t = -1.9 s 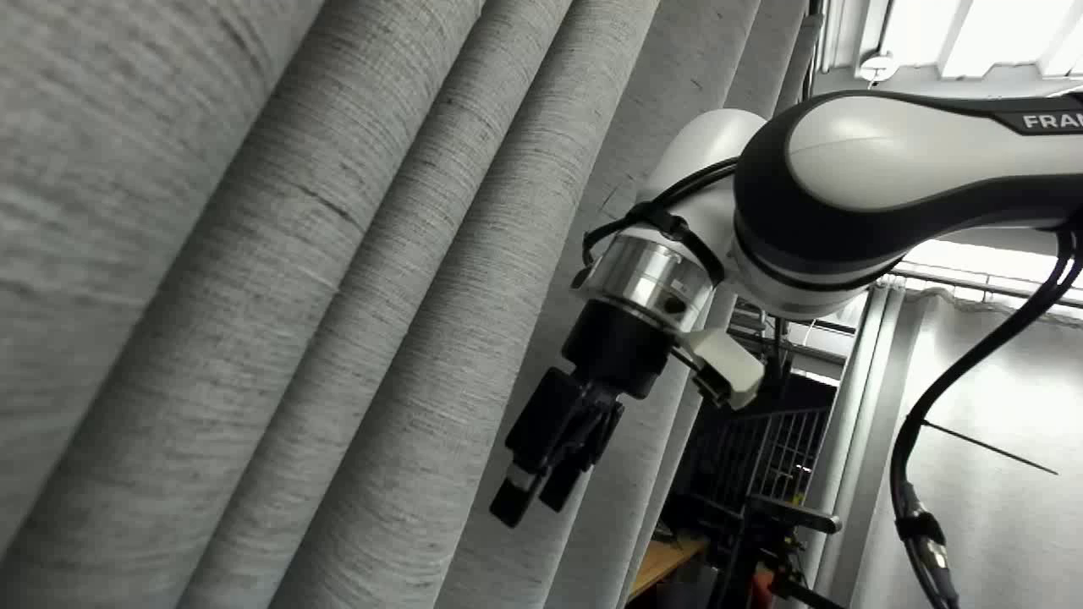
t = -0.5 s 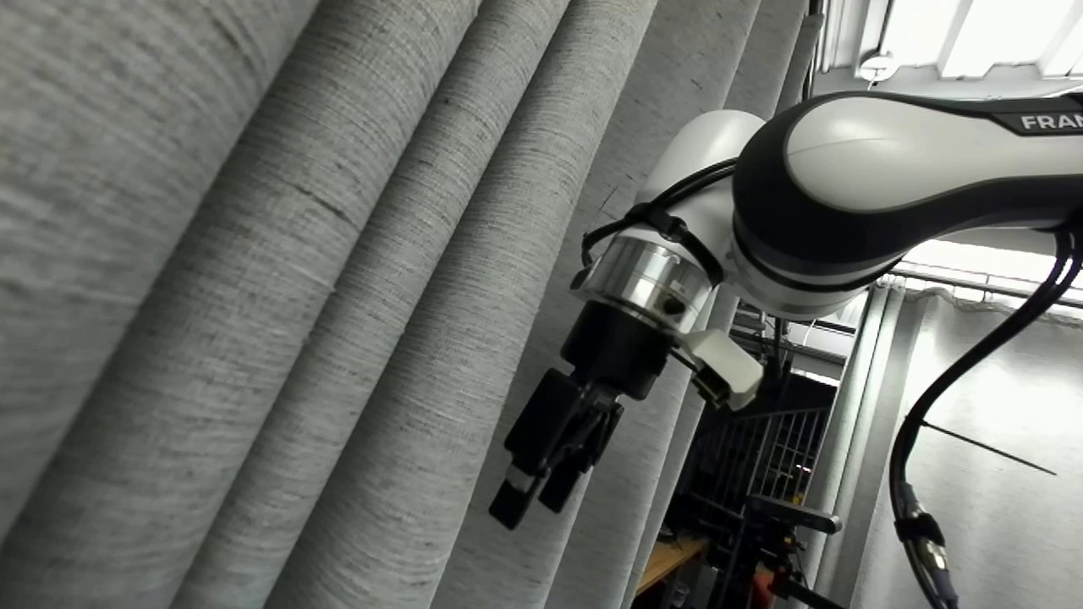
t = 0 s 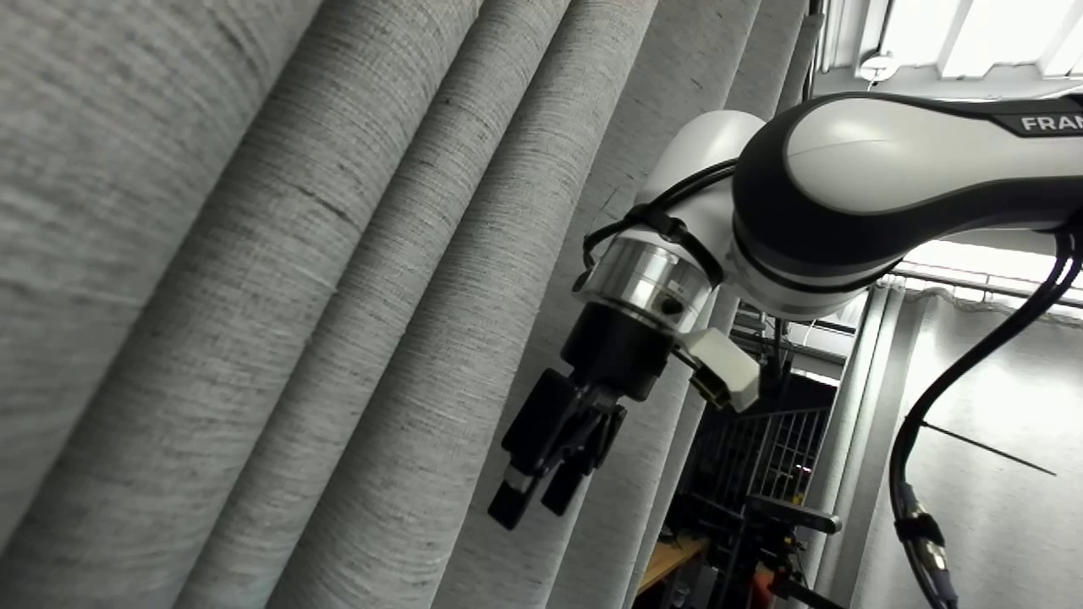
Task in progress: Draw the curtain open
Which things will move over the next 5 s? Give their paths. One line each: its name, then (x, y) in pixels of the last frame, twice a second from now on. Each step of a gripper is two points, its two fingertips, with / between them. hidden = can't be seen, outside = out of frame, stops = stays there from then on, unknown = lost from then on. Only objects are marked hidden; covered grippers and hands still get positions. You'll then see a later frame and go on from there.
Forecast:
gripper: (551, 509)/(503, 520) (556, 513)/(509, 528) (556, 514)/(509, 528) (530, 451)/(481, 446) (519, 415)/(472, 405) (519, 415)/(472, 405) (539, 427)/(493, 418) (613, 445)/(572, 440) (687, 454)/(647, 448) (726, 460)/(684, 448) (730, 445)/(689, 433)

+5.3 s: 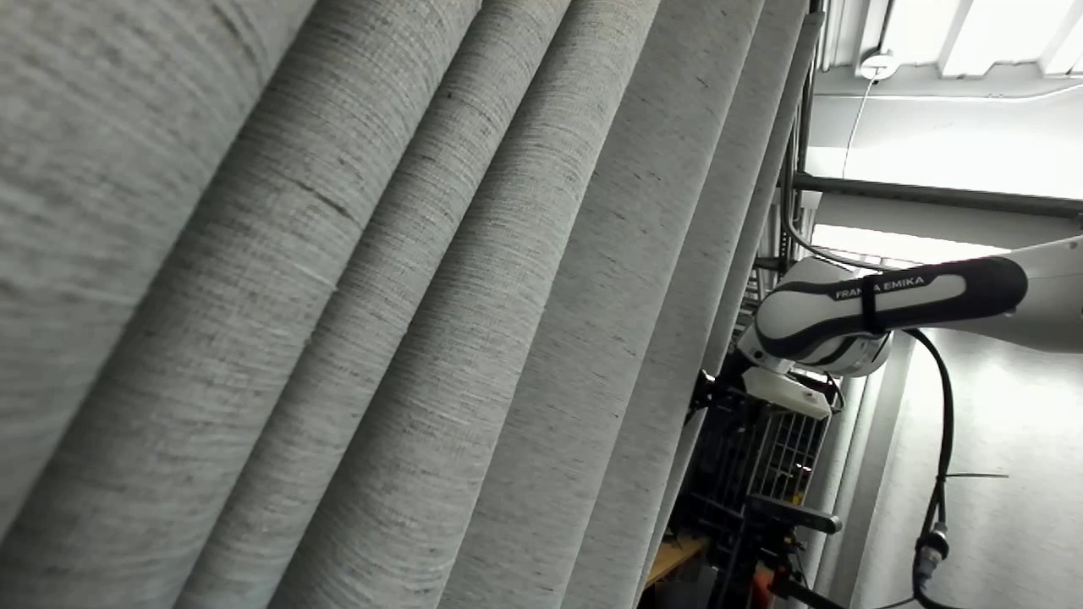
grey curtain: (360, 288) (360, 288) (360, 288) (360, 288) (360, 288) (352, 288) (344, 288) (331, 286) (318, 284) (307, 286) (299, 285)
gripper: (725, 438)/(684, 425) (724, 440)/(683, 427) (710, 419)/(671, 405) (709, 374)/(673, 358) (709, 352)/(677, 336) (689, 344)/(677, 338) (653, 324)/(653, 324) (595, 274)/(595, 274) (559, 222)/(558, 221) (517, 168)/(516, 167) (495, 131)/(495, 130)

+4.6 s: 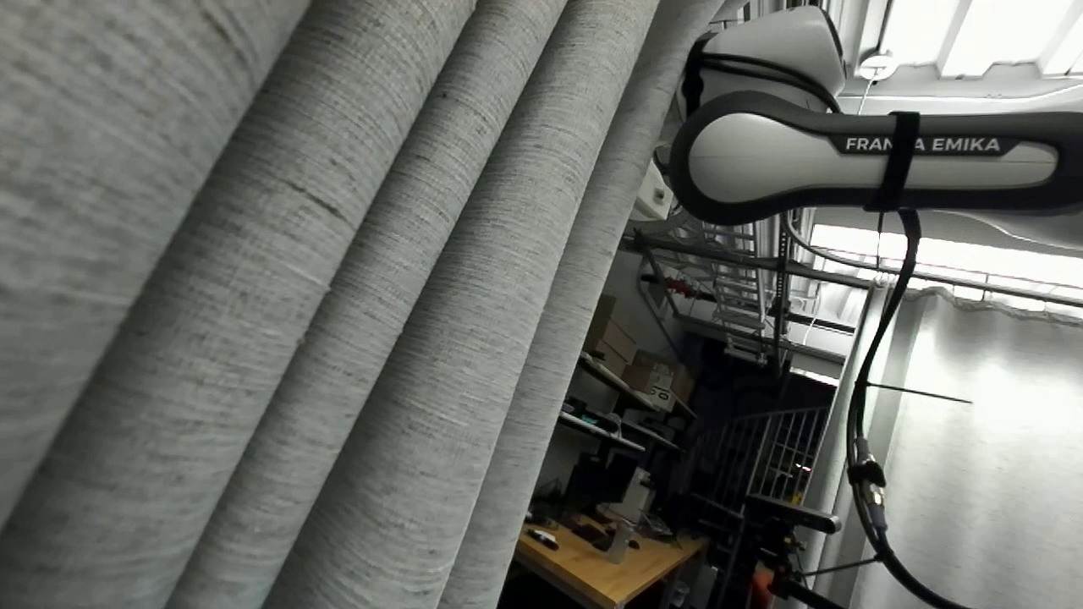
grey curtain: (305, 286) (297, 285) (290, 285) (285, 284) (286, 284) (287, 284) (304, 286) (316, 289) (305, 286) (287, 282) (276, 279)
gripper: (507, 155)/(506, 154) (494, 129)/(493, 129) (473, 97)/(472, 97) (438, 55)/(437, 54) outside outside outside outside (423, 64)/(422, 64) (422, 99)/(421, 99) (422, 108)/(422, 108)

